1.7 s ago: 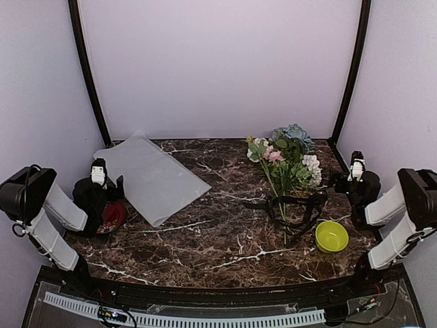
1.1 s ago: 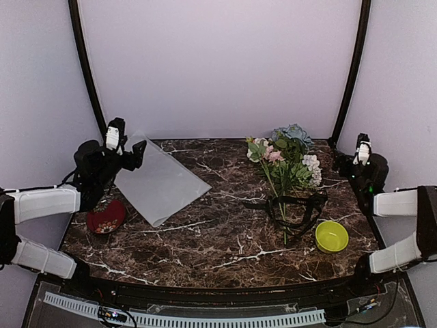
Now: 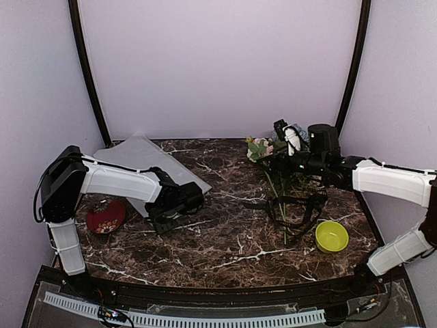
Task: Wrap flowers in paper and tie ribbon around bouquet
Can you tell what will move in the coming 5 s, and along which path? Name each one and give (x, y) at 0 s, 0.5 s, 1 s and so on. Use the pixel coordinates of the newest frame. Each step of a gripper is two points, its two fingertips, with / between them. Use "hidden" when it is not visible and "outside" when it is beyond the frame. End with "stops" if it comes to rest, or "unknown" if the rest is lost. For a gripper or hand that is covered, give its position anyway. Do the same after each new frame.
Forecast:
translucent white wrapping paper: (152, 177) (150, 177) (153, 172) (164, 161) (167, 155) (167, 156) (180, 145) (198, 129) (203, 141) (199, 172) (203, 206)
robot's left gripper: (154, 213)/(161, 227) (151, 212)/(155, 220) (158, 193)/(158, 193) (160, 169)/(161, 169) (160, 166)/(160, 167) (160, 167)/(160, 167) (152, 164)/(152, 164) (164, 140)/(164, 140) (158, 154)/(159, 154) (145, 179)/(145, 179) (139, 186)/(139, 186)
robot's right gripper: (257, 162)/(272, 153) (255, 163)/(270, 153) (252, 156)/(268, 149) (220, 194)/(231, 168) (199, 188)/(204, 158) (200, 181)/(201, 163) (207, 165)/(207, 165) (230, 116)/(230, 116) (212, 172)/(212, 172) (211, 234)/(204, 210) (226, 169)/(237, 153)

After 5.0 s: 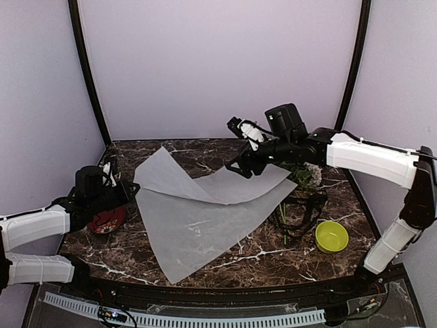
translucent white wrapping paper: (203, 208) (202, 211) (202, 213) (201, 213) (201, 211) (201, 209) (201, 205) (200, 202) (198, 207) (197, 216) (194, 217)
robot's left gripper: (139, 187)/(139, 187) (139, 189)/(139, 189) (139, 189)/(139, 189) (139, 189)/(139, 189) (145, 195)/(152, 196) (142, 170)/(156, 183) (160, 166)/(164, 174) (149, 167)/(150, 167) (124, 195)/(125, 194) (121, 205)/(121, 205) (117, 200)/(118, 199)
robot's right gripper: (226, 168)/(237, 153) (248, 168)/(262, 163) (222, 228)/(229, 201) (224, 215)/(225, 209) (232, 191)/(232, 191) (247, 164)/(247, 164) (246, 162)/(246, 162) (241, 144)/(251, 128) (240, 139)/(255, 126) (241, 187)/(252, 180) (250, 200)/(261, 194)

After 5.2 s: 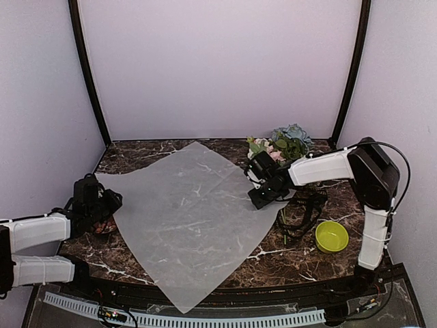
translucent white wrapping paper: (194, 217) (197, 218) (198, 218) (200, 218) (203, 218) (207, 219) stops
blue flower bunch: (290, 152) (290, 152) (290, 152) (287, 150) (293, 135) (315, 102) (325, 71) (319, 43) (269, 54) (224, 121) (207, 163)
small pink rose stem: (277, 166) (277, 166) (277, 166) (276, 166) (278, 165) (283, 163) stops
black ribbon: (294, 211) (294, 211) (294, 211) (296, 212) (300, 211) (305, 209) (308, 205) (310, 198) (304, 207) (301, 210) (302, 210)
robot's left gripper: (114, 202)/(120, 196) (99, 187)/(115, 178) (131, 192)/(147, 191) (155, 207)/(170, 212) (166, 206)/(180, 213) (169, 206)/(183, 213) (172, 205)/(186, 213) (172, 173)/(188, 181) (153, 160)/(170, 169) (139, 163)/(157, 166) (138, 160)/(156, 162)
robot's right gripper: (254, 201)/(264, 195) (265, 183)/(275, 179) (281, 167)/(292, 167) (284, 178)/(288, 178) (299, 164)/(301, 164) (320, 142)/(322, 143) (326, 120)/(327, 121) (314, 93)/(316, 93) (318, 107)/(320, 108) (209, 166)/(211, 166) (201, 184)/(215, 187)

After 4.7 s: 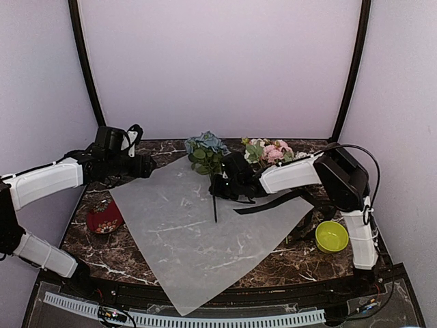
long-stemmed pink peony: (279, 176) (279, 176) (279, 176) (279, 176) (282, 177) (282, 177) (283, 177) (291, 166) (320, 126) (353, 83) (323, 82)
pale flower bunch with light green leaves: (308, 172) (308, 172) (308, 172) (308, 172) (313, 173) stops
black ribbon: (301, 210) (302, 210) (303, 210) (304, 210) (315, 207) (319, 208) (322, 208) (324, 207) (328, 200) (330, 197) (326, 208)
robot's right gripper: (211, 189)/(212, 189) (219, 169)/(242, 169) (304, 186)/(318, 189) (311, 199)/(321, 202) (347, 194)/(356, 200) (314, 152)/(324, 155) (285, 178)/(294, 179) (290, 177)/(291, 177) (319, 123)/(320, 123) (343, 91)/(343, 91) (324, 71)/(324, 71)

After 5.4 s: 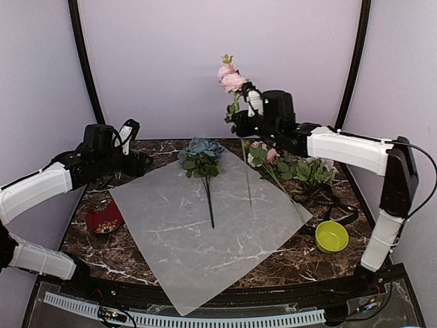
long-stemmed pink peony: (237, 109) (216, 122) (194, 134) (183, 144) (184, 156) (177, 179) (168, 193) (169, 193) (169, 193) (170, 193) (175, 192)
robot's left gripper: (135, 155)/(153, 160) (136, 155)/(153, 161) (136, 155)/(153, 161) (136, 156)/(153, 161) (136, 156)/(153, 161) (136, 156)/(153, 161) (136, 156)/(153, 161) (138, 160)/(155, 165) (149, 184)/(158, 187) (150, 195)/(159, 196) (157, 186)/(166, 188)
robot's right gripper: (234, 116)/(235, 116) (206, 161)/(207, 161) (195, 152)/(195, 151) (175, 143)/(175, 143) (185, 159)/(185, 160) (185, 168)/(199, 168) (208, 137)/(235, 134) (269, 148)/(294, 139) (275, 171)/(288, 166) (276, 184)/(284, 181) (281, 184)/(283, 183)

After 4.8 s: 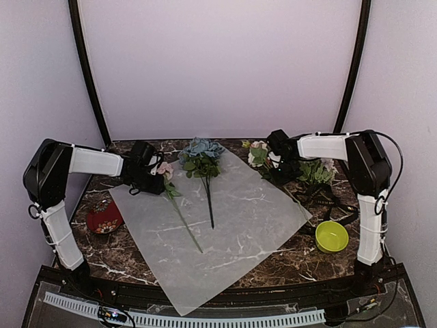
long-stemmed white flower: (270, 171) (276, 167) (285, 123) (263, 121) (212, 160) (187, 179) stops
pale flower bunch with light green leaves: (317, 174) (317, 174) (317, 174) (317, 174) (317, 174) (317, 174) (317, 174) (318, 172) (325, 161) (350, 107) (312, 94)
robot's left gripper: (155, 188)/(163, 190) (160, 179)/(169, 181) (159, 165)/(169, 167) (149, 142)/(161, 145) (148, 154)/(160, 158) stops
robot's right gripper: (279, 183)/(284, 181) (285, 179)/(286, 178) (303, 135)/(304, 135) (246, 127)/(246, 127) (190, 175)/(191, 175) (213, 165)/(222, 165) (305, 163)/(320, 167) (305, 170)/(317, 171) (322, 157)/(322, 157) (353, 103)/(353, 103) (320, 93)/(320, 93)

